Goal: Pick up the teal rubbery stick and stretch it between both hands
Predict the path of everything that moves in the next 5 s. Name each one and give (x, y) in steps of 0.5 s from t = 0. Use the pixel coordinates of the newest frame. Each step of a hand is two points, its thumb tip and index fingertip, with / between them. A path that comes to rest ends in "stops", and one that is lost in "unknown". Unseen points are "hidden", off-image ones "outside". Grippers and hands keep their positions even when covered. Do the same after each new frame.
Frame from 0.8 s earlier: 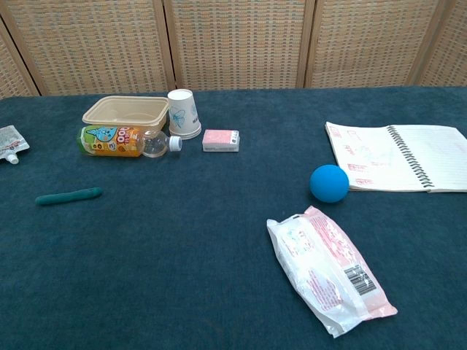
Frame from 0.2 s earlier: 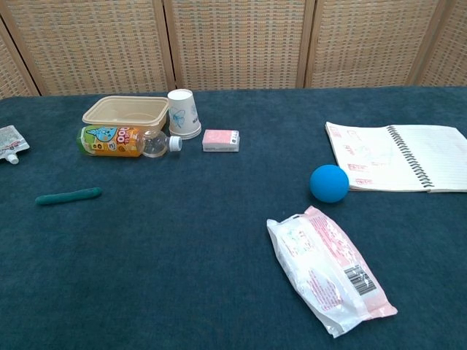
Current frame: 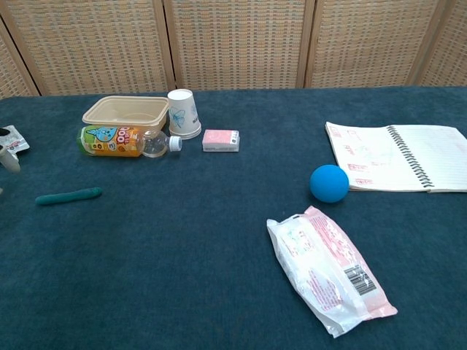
teal rubbery stick: (69, 196) (69, 196) (70, 196) (75, 194) (78, 193) (79, 192) (84, 179) (123, 149) (211, 129) (271, 117) (288, 105)
left robot hand: (1, 191)/(17, 170) (34, 203)/(45, 192) (39, 203)/(49, 192) (47, 201)/(55, 192) (54, 200)/(60, 191) (56, 198)/(61, 189) (61, 185)/(67, 176) (101, 160)/(106, 150) (187, 147)/(191, 136) (245, 139)/(248, 128) (261, 129)/(264, 119)
right robot hand: outside outside outside outside outside outside outside outside outside (420, 106)/(378, 49) (378, 101)/(346, 54)

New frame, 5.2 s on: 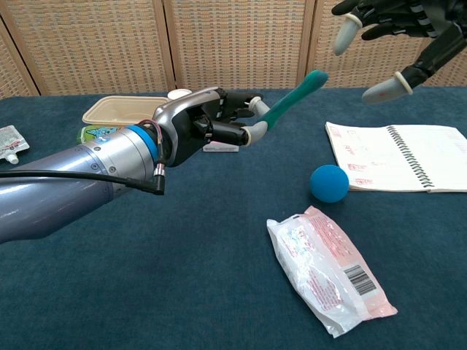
teal rubbery stick: (292, 99) (304, 90) (304, 91) (304, 92) (303, 95) (298, 94) (293, 90) (285, 77) (281, 53) (312, 56) (343, 71)
left robot hand: (265, 124)/(268, 114) (275, 117)/(278, 107) (276, 119)/(279, 109) (277, 120)/(279, 111) (275, 122)/(278, 113) (273, 120)/(276, 111) (263, 117)/(266, 108) (228, 109)/(230, 102) (148, 88)/(151, 82) (98, 77)/(101, 71) outside
right robot hand: (365, 98)/(338, 52) (348, 98)/(333, 59) (329, 93)/(322, 65) (325, 85)/(321, 69) (326, 83)/(322, 69) (320, 82)/(314, 70) (317, 77)/(314, 61) (328, 58)/(324, 44) (376, 33)/(373, 16) (412, 28)/(410, 10) outside

